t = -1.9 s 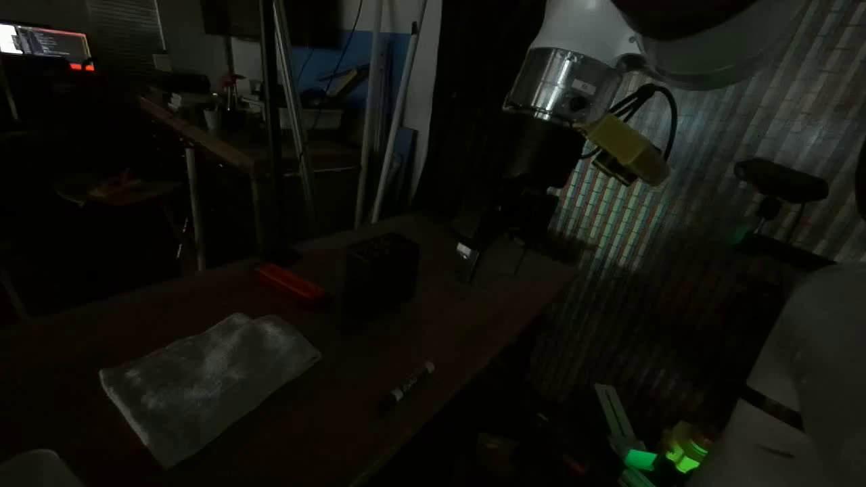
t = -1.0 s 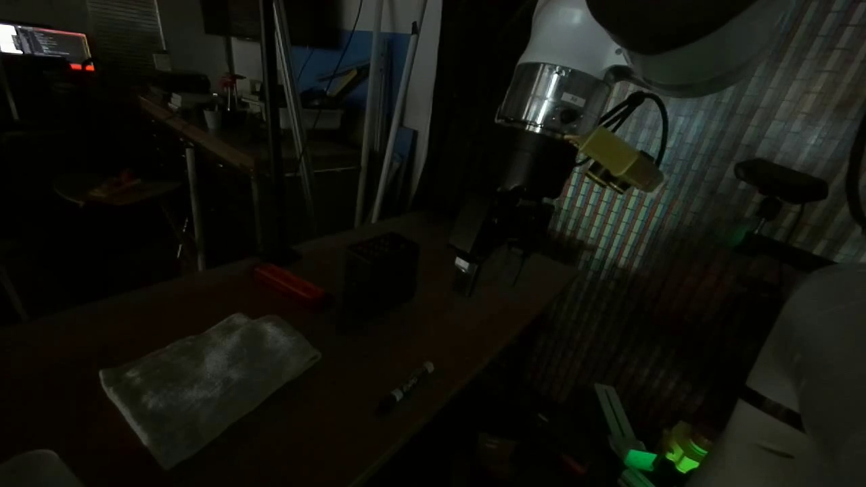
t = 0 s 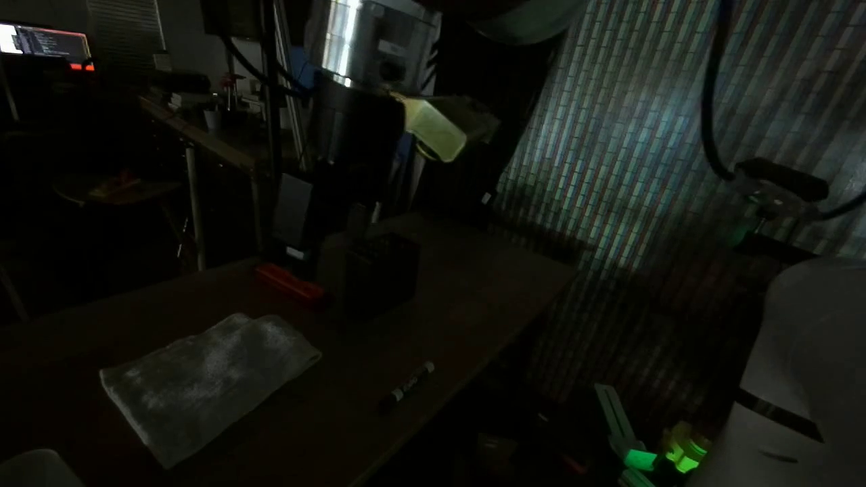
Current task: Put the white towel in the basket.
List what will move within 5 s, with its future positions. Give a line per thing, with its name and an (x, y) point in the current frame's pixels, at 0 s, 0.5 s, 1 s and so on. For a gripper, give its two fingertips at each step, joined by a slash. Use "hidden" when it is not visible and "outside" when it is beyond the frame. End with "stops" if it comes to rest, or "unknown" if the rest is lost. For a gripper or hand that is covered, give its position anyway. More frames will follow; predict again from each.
white towel: (207, 383) (207, 383) (207, 383) (207, 383) (210, 383) (217, 379) (218, 379) (225, 364) (310, 299) (347, 224) (356, 230)
gripper: (354, 239)/(309, 275) (260, 213)/(214, 250) (228, 256)/(193, 297) (226, 313)/(201, 358) (237, 347)/(220, 392) (255, 360)/(244, 400) (254, 379)/(249, 393) (253, 361)/(253, 361) (307, 292)/(307, 292) (344, 210)/(344, 210) (356, 217)/(356, 217)

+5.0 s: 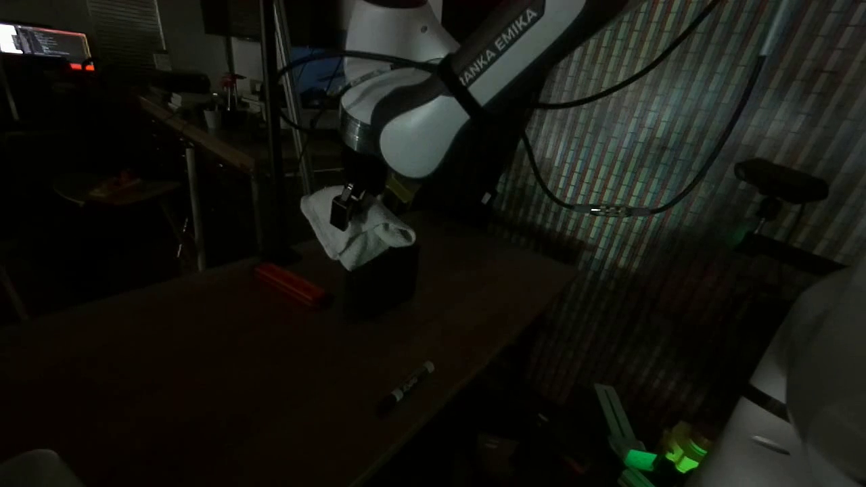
white towel: (356, 230) (359, 239) (362, 247) (363, 253) (361, 255) (357, 255) (356, 252) (356, 252) (356, 252) (354, 255) (351, 261)
black basket: (380, 275) (380, 276) (379, 277) (378, 278) (374, 280) (369, 284) stops
gripper: (356, 217)/(356, 217) (370, 229)/(370, 229) (373, 251)/(373, 251) (366, 259)/(366, 259) (367, 260)/(364, 261) (377, 232)/(356, 244) (380, 191)/(351, 210) (369, 198)/(358, 207) (370, 224)/(369, 225) (367, 249)/(367, 249) (366, 275)/(365, 275)

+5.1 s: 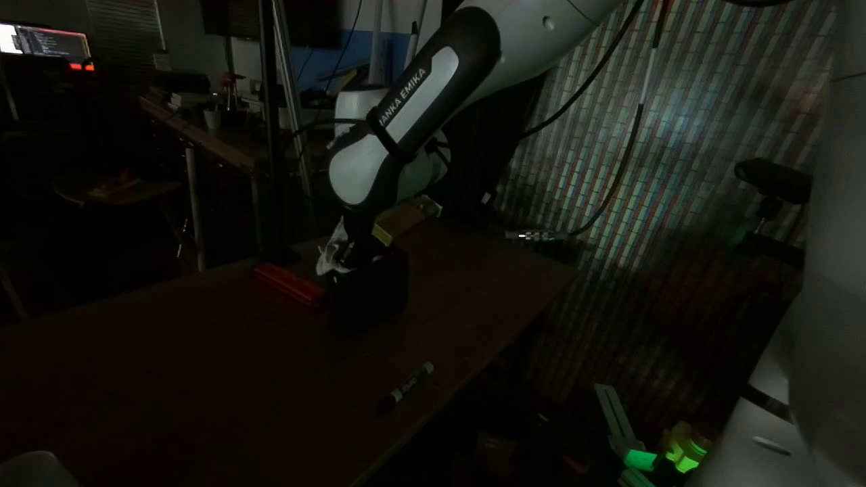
white towel: (350, 262) (350, 264) (350, 262) (350, 261) (350, 259) (350, 257) (350, 257) (350, 257) (351, 259) (356, 264) (366, 271)
gripper: (367, 283)/(367, 284) (367, 290)/(367, 290) (367, 286)/(367, 286) (365, 240)/(365, 240) (354, 223)/(354, 223) (351, 211)/(346, 214) (362, 208)/(339, 222) (371, 213)/(341, 231) (366, 228)/(351, 236) (371, 242)/(368, 243) (383, 268)/(380, 270)

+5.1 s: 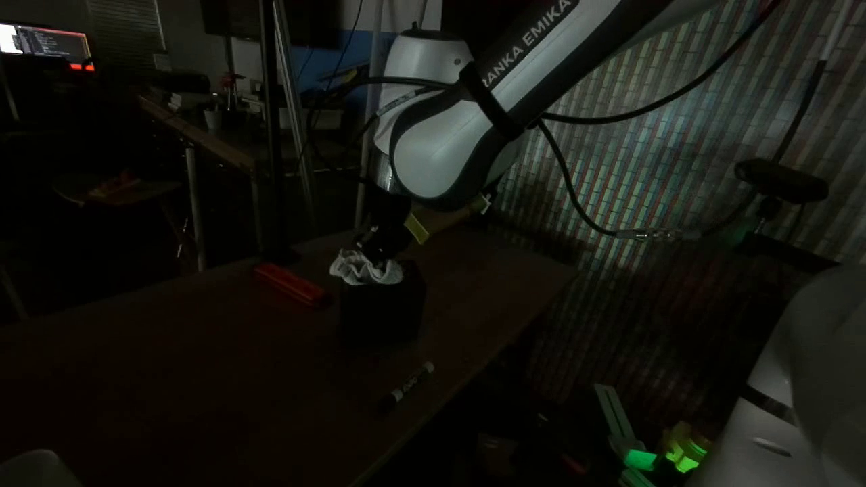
white towel: (368, 273) (367, 274) (369, 272) (368, 279) (366, 286) (364, 292) (359, 294) (346, 300) stops
black basket: (382, 303) (381, 305) (380, 306) (377, 307) (375, 308) (372, 310) (367, 308) (353, 313) stops
gripper: (382, 271)/(379, 273) (379, 274)/(376, 276) (388, 255)/(385, 256) (373, 280)/(370, 282) (379, 296)/(375, 297) (378, 310)/(375, 311) (370, 306)/(366, 307) (359, 307)/(357, 309) (358, 304)/(357, 307) (364, 271)/(350, 289) (370, 221)/(342, 250)

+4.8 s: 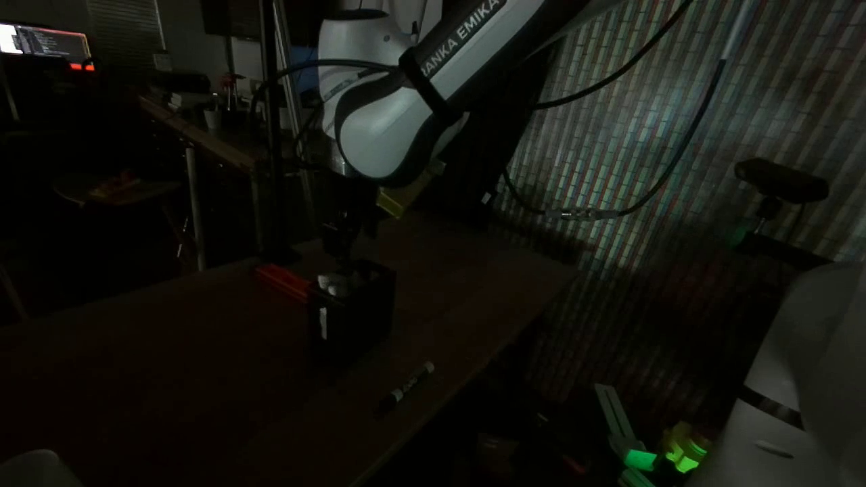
gripper: (369, 238)/(345, 264) (358, 223)/(338, 244) (343, 250)/(338, 254) (339, 264)/(339, 264) (333, 279)/(332, 279) (326, 296)/(325, 297) (322, 300)/(321, 300) (326, 290)/(325, 290) (332, 285)/(331, 285) (338, 288)/(337, 288) (339, 305)/(339, 305)

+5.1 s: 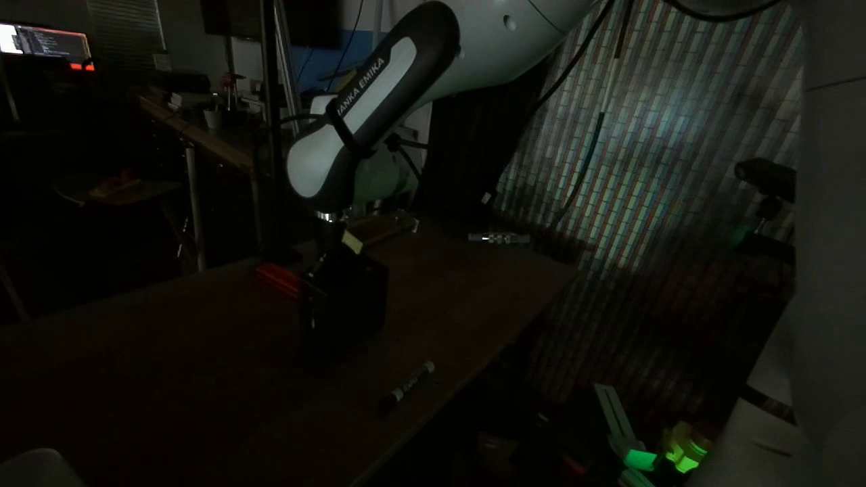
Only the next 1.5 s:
gripper: (340, 305)/(339, 305) (340, 306)/(340, 306) (349, 280)/(348, 280) (365, 242)/(361, 244)

